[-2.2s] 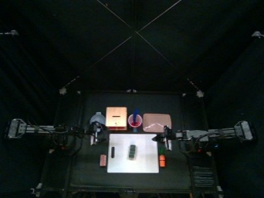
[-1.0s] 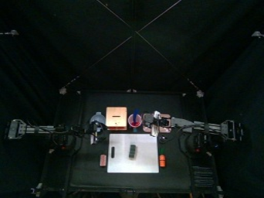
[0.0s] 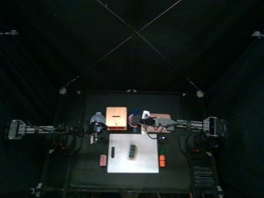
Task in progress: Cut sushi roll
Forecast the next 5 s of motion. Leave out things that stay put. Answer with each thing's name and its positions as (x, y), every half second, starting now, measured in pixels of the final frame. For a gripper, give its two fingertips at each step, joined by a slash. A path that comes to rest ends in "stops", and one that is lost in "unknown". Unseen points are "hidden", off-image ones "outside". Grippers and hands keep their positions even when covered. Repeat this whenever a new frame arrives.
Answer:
red plastic knife: (134, 123) (136, 121) (139, 124) (138, 130) (137, 132) (136, 137) (135, 144) (135, 147) stops
robot's left gripper: (109, 128)/(109, 138) (109, 127)/(109, 137) (110, 126)/(110, 136) (118, 128)/(117, 138) (127, 131)/(126, 139) (129, 134)/(128, 138) (125, 143)/(124, 147) (128, 144)/(127, 148) stops
robot's right gripper: (135, 125)/(136, 121) (135, 122)/(136, 120) (143, 124)/(143, 123) (142, 131)/(142, 129) (141, 134)/(141, 132) (141, 135)/(141, 134) (141, 149)/(141, 148) (143, 151)/(143, 150) stops

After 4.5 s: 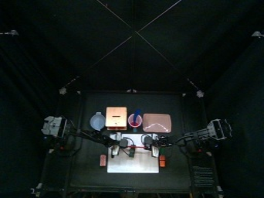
red plastic knife: (136, 147) (136, 147) (137, 146) (137, 147) (137, 150) (137, 150) (137, 150) (137, 150) (137, 150) (136, 152) (137, 153)
robot's right gripper: (144, 151)/(144, 150) (144, 152)/(144, 151) (145, 149)/(145, 148) (146, 153)/(146, 152) (146, 153)/(146, 153) (146, 154)/(146, 154) (146, 153)/(146, 153) (146, 154)/(146, 154) (146, 154)/(146, 154) (147, 156)/(147, 156) (147, 158)/(147, 158)

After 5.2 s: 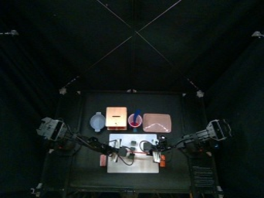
red plastic knife: (137, 153) (136, 155) (136, 156) (136, 156) (137, 156) (138, 155) (142, 154) (152, 152) (151, 151) (148, 151) (146, 151)
robot's left gripper: (127, 149)/(126, 153) (126, 153)/(125, 156) (126, 153)/(125, 157) (126, 153)/(125, 157) (125, 156)/(124, 159) (126, 154)/(126, 158) (129, 146)/(128, 151) (131, 137)/(131, 145) (130, 138)/(130, 146) (125, 144)/(124, 153) (122, 143)/(120, 151)
robot's right gripper: (148, 157)/(148, 157) (147, 160)/(147, 160) (147, 161)/(147, 161) (147, 161)/(147, 161) (147, 163)/(147, 163) (147, 164)/(147, 164) (150, 156)/(150, 156) (162, 155)/(162, 155) (164, 152)/(164, 152) (157, 157)/(162, 156) (152, 156)/(156, 151)

